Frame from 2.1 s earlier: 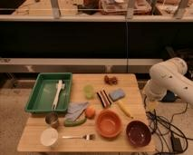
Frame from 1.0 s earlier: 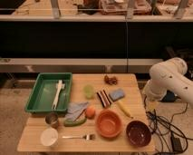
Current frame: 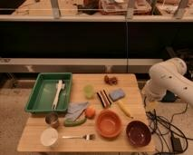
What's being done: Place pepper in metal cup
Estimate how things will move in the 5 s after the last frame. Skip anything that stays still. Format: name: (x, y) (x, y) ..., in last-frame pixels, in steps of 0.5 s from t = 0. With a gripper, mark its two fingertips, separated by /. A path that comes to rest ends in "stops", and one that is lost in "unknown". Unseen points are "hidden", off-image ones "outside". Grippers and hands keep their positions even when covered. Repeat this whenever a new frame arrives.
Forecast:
robot's right gripper: (149, 110)/(144, 92) (136, 114)/(128, 96) (115, 122)/(106, 104) (91, 133)/(80, 116) (83, 137)/(71, 120) (81, 135)/(69, 119) (74, 128)/(64, 113) (74, 129)/(66, 114) (72, 130)/(64, 114) (72, 131)/(65, 116) (71, 127)/(67, 120)

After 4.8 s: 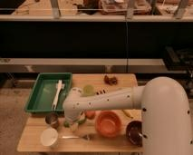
green pepper: (75, 123) (75, 122) (75, 118) (71, 110) (69, 109) (62, 105) (57, 102) (53, 102) (54, 107) (51, 111) (44, 114)
robot's right gripper: (71, 129)/(67, 118) (70, 125)/(69, 122) (72, 120)/(71, 117) (70, 110)/(68, 107) (69, 109)/(67, 105) (62, 106)/(61, 103) (53, 102)/(52, 99) (53, 103)/(52, 99) (53, 109)/(52, 106) (51, 112)/(49, 109) (43, 116)/(42, 113)

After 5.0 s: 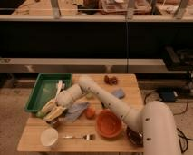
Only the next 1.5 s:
green pepper: (44, 114) (47, 113) stops
robot's right gripper: (43, 116)/(42, 113) (47, 115)/(45, 113) (49, 115)/(47, 111) (51, 120)/(44, 106)

